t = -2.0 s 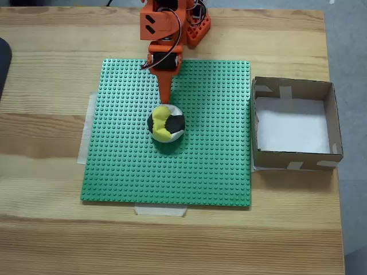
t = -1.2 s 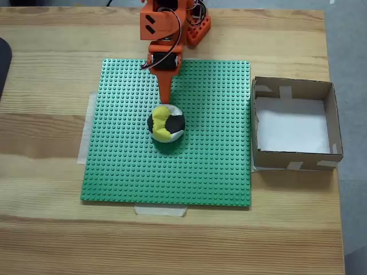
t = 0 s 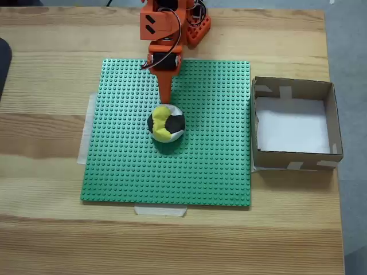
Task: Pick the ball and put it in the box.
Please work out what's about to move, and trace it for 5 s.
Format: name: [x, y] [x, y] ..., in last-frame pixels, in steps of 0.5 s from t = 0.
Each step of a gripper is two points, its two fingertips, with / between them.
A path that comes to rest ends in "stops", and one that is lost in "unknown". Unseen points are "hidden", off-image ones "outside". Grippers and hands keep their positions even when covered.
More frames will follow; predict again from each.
orange robot gripper: [165, 103]/[166, 101] [165, 103]/[166, 101] [165, 103]/[166, 101] [165, 103]/[166, 101] [165, 103]/[166, 101] [166, 103]/[167, 101] [166, 101]/[167, 99] [165, 99]/[165, 96] [163, 96]/[163, 94] [160, 95]/[161, 93] [158, 97]/[159, 94]

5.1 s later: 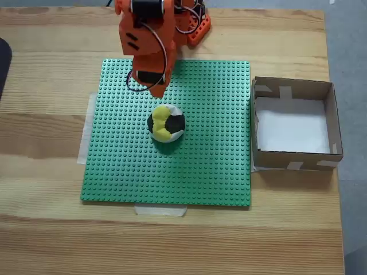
orange robot gripper: [158, 97]/[159, 95] [156, 110]/[157, 101] [155, 124]/[158, 103] [155, 132]/[159, 107] [156, 135]/[160, 111] [156, 138]/[160, 114] [157, 137]/[161, 115] [158, 136]/[161, 116] [158, 136]/[162, 116] [159, 133]/[162, 115] [160, 129]/[163, 115]

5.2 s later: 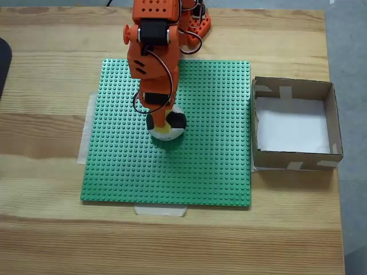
yellow, black and white ball: [166, 122] [166, 120] [167, 119] [173, 120] [192, 120] [216, 114] [242, 105] [268, 98] [290, 96] [297, 100] [300, 103]
orange robot gripper: [160, 127]/[163, 115] [161, 122]/[163, 113] [161, 120]/[163, 112] [169, 121]/[170, 112] [187, 120]/[187, 111] [212, 114]/[210, 105] [237, 106]/[234, 98] [265, 99]/[260, 91] [288, 97]/[282, 90] [296, 101]/[289, 93] [300, 104]/[291, 95]

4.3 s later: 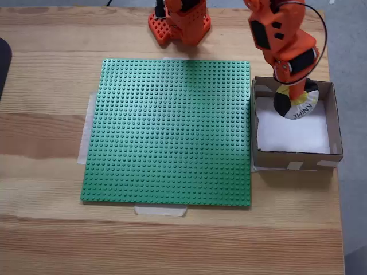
yellow, black and white ball: [296, 99] [299, 102] [302, 106] [301, 113] [294, 125] stops
orange robot gripper: [295, 99]/[288, 92] [298, 103]/[290, 94] [302, 107]/[292, 97] [305, 110]/[292, 98] [306, 111]/[291, 97] [281, 106]/[268, 93] [219, 102]/[213, 89] [182, 97]/[182, 86] [169, 97]/[170, 91] [166, 98]/[167, 95] [165, 99]/[166, 97]

